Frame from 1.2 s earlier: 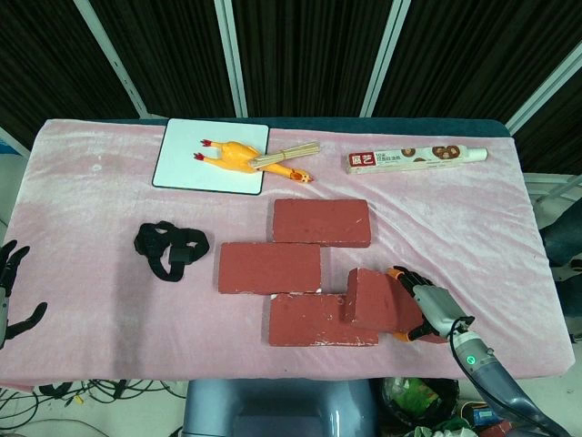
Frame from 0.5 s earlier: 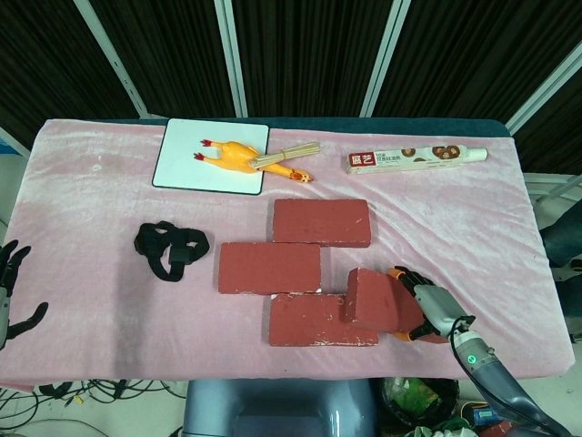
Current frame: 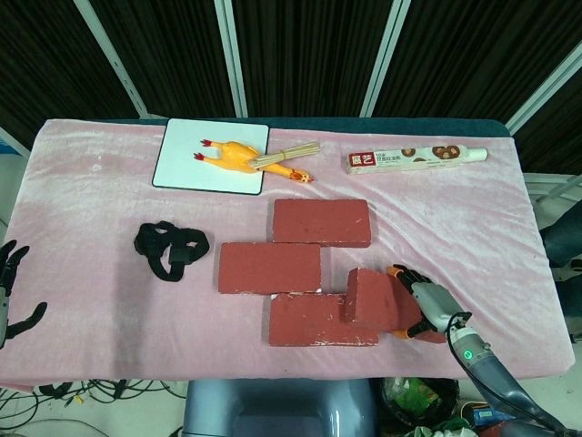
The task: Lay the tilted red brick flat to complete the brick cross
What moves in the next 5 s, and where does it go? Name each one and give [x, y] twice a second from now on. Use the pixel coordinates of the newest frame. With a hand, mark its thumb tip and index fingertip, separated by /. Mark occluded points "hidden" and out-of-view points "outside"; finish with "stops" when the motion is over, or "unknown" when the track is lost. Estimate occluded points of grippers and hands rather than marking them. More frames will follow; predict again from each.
red brick: [394, 305] [394, 303] [391, 303] [416, 281] [413, 270] [397, 266] [383, 265] [380, 263] [376, 264] [374, 264] [372, 267]
right robot hand: [393, 332]/[388, 269] [393, 330]/[388, 269] [388, 330]/[386, 266] [411, 309]/[400, 247] [406, 297]/[392, 236] [390, 292]/[376, 232] [376, 291]/[361, 233] [372, 289]/[358, 231] [369, 290]/[354, 232] stops

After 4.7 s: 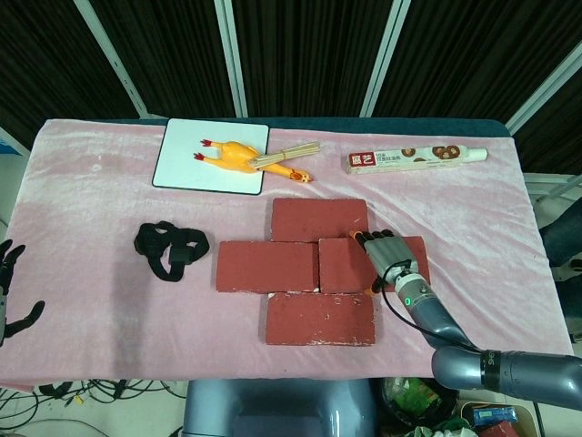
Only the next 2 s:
right robot hand: [366, 291]/[351, 233] [366, 290]/[350, 234] [365, 288]/[349, 229] [432, 294]/[423, 233] [473, 298]/[467, 236]

